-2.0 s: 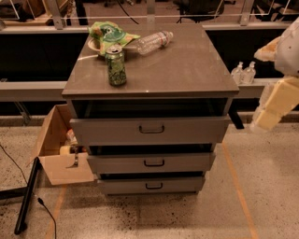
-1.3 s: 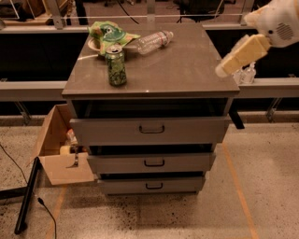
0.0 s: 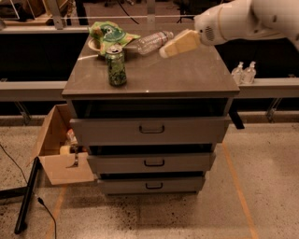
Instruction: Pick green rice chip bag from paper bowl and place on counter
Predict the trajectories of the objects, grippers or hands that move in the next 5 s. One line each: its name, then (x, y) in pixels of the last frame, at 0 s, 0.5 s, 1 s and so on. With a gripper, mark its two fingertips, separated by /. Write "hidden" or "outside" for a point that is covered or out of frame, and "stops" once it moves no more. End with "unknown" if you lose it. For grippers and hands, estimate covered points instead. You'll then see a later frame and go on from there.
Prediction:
green rice chip bag: (110, 37) (110, 37) (110, 37) (110, 37) (109, 37) (109, 37) (107, 37) (103, 36) (103, 35) (106, 35) (107, 35)
white paper bowl: (101, 44) (101, 44) (101, 44) (101, 44) (101, 44) (101, 44) (100, 44) (95, 42) (94, 38) (95, 34) (96, 33)
robot gripper: (163, 54)/(162, 50) (142, 51)/(142, 46) (121, 47)/(121, 43) (114, 43)/(114, 39) (107, 40)/(107, 36) (100, 40)/(102, 36) (99, 45)/(101, 40) (100, 46)/(106, 37) (104, 44)/(109, 35) (108, 40)/(111, 35) (110, 38)/(112, 35)

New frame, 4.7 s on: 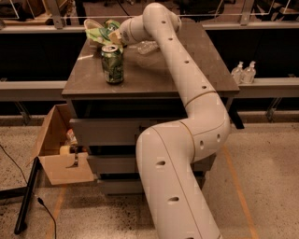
green rice chip bag: (107, 35) (107, 35) (108, 35) (108, 35) (108, 35) (107, 35) (106, 34) (105, 34) (102, 34) stops
white paper bowl: (96, 33) (96, 33) (96, 33) (96, 33) (96, 33) (96, 33) (96, 33) (94, 33) (92, 32) (88, 33) (85, 34)
robot gripper: (110, 38)/(112, 35) (108, 37)/(110, 33) (104, 32)/(107, 29) (97, 35)/(100, 30) (90, 39)/(93, 33) (88, 46)/(92, 39) (87, 52)/(93, 44) (92, 55)/(100, 42) (97, 53)/(104, 40) (101, 50)/(107, 39) (105, 47)/(107, 40)

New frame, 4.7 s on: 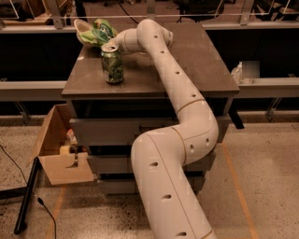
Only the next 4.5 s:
green rice chip bag: (100, 34) (102, 33) (108, 32) (120, 30) (137, 29) (147, 34) (150, 40) (150, 49) (153, 62) (153, 62)
white paper bowl: (86, 33) (83, 36) (76, 42) hidden (87, 156) stops
clear plastic water bottle: (154, 43) (154, 43) (153, 43) (153, 45) (157, 44) (168, 48) (179, 51) (182, 52) stops
robot gripper: (103, 49)/(107, 39) (107, 45)/(109, 39) (112, 40)/(114, 36) (124, 32)/(126, 29) (140, 27)/(141, 24) (150, 31)/(151, 28) (155, 37)/(155, 34) (154, 43)/(153, 39) (150, 49)/(149, 45) (149, 53)/(148, 48)

